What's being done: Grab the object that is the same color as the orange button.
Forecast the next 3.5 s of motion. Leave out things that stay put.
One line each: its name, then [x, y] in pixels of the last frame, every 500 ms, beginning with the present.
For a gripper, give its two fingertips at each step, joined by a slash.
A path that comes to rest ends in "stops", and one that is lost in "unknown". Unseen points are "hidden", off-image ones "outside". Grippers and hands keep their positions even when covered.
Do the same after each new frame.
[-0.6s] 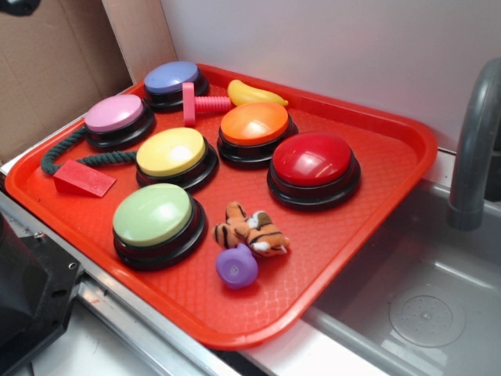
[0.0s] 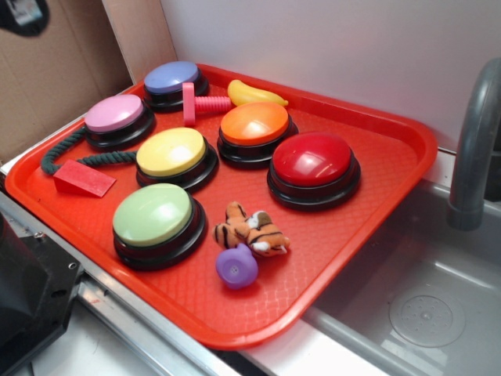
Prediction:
orange striped plush tiger: [250, 232] [250, 232] [250, 232] [250, 233] [250, 234] [239, 221] [186, 161] [114, 71]
purple rubber duck: [236, 266] [236, 266] [236, 266] [233, 270] [228, 277] [226, 276] [222, 280] [222, 280]
robot's right gripper: [9, 22]/[43, 35] [103, 70]/[120, 101] [204, 140]/[218, 183] [244, 197]/[260, 242] [257, 224]/[273, 269] [252, 233]/[266, 264] [198, 165]/[217, 188] [111, 58]/[136, 72]

